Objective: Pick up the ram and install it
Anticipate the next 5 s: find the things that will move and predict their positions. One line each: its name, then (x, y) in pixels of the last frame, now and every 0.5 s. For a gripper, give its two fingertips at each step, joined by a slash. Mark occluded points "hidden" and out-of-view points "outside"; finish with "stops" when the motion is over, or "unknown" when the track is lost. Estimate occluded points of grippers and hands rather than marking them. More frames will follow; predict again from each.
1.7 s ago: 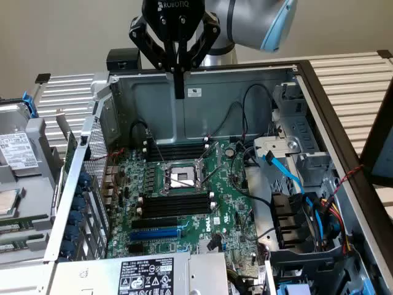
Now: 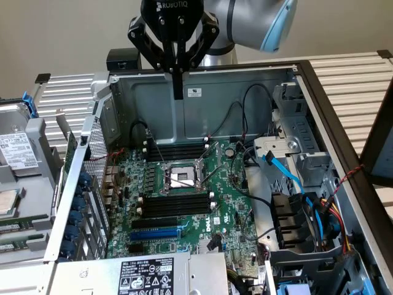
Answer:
black two-finger gripper: (176, 99)/(181, 99) (164, 104)/(169, 104) (151, 108)/(156, 108) (139, 113)/(143, 113) (126, 119)/(131, 119) (115, 126)/(120, 126) (103, 130)/(107, 130) (89, 133)/(95, 133) (74, 136)/(83, 136) (58, 139)/(70, 139) (43, 142)/(58, 141)

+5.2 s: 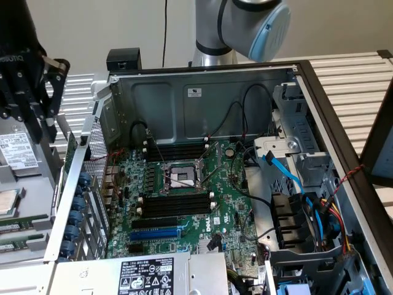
black two-finger gripper: (37, 143)/(52, 142) (22, 146)/(38, 145) (10, 149)/(23, 148) (0, 152)/(9, 151) outside outside outside outside outside outside outside

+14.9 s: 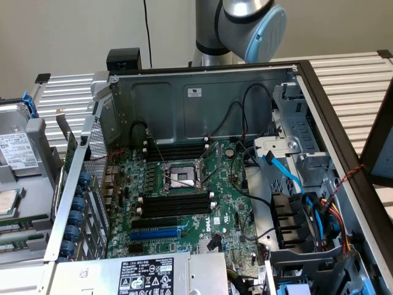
black two-finger gripper: outside outside outside outside outside outside (0, 223)/(0, 213) (0, 226)/(0, 216) (0, 231)/(1, 221) (0, 237)/(2, 227) (0, 244)/(3, 233)

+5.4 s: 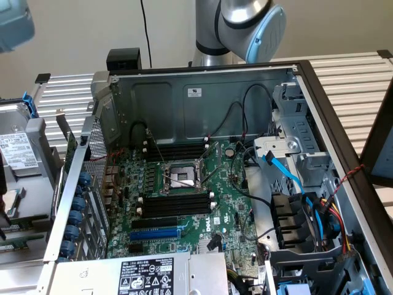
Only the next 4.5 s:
black two-finger gripper: (0, 249)/(4, 238) (1, 251)/(6, 241) (2, 253)/(7, 244) (3, 255)/(8, 246) (3, 255)/(8, 247) (4, 255)/(9, 247) (5, 253)/(9, 248) (6, 252)/(9, 248) stops

